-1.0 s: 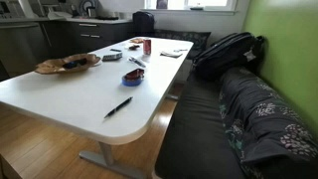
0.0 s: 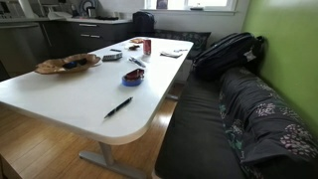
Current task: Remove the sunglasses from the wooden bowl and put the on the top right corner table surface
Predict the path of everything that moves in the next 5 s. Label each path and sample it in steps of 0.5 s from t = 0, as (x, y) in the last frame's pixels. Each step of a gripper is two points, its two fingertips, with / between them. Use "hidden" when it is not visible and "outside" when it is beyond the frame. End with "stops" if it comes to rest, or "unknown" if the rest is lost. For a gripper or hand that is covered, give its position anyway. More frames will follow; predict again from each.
gripper: outside (19, 23)/(3, 17) (39, 26)/(25, 22) (60, 45)/(48, 42) (63, 48)/(51, 45) (66, 55)/(53, 49) (75, 60)/(63, 55) (75, 65)/(63, 60) (78, 62)/(67, 58) (79, 64)/(72, 61) (78, 63)/(77, 63)

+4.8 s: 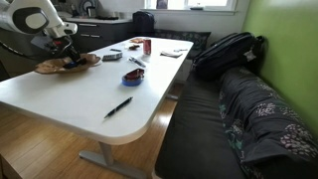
dark sunglasses with blue lenses: (75, 64) (76, 61) (92, 48) (104, 64) (101, 69) (98, 75) (98, 85) (94, 94) (89, 101) (88, 106) (89, 108)
gripper: (79, 64)/(75, 62) (79, 61)/(78, 60) (96, 46)/(95, 45) (109, 65)/(108, 64) (96, 71)/(96, 71) (98, 74)/(98, 73) (97, 86)/(97, 85) (94, 96)/(94, 95) (88, 102)/(88, 101) (88, 107)/(88, 106) (89, 109)/(89, 107)

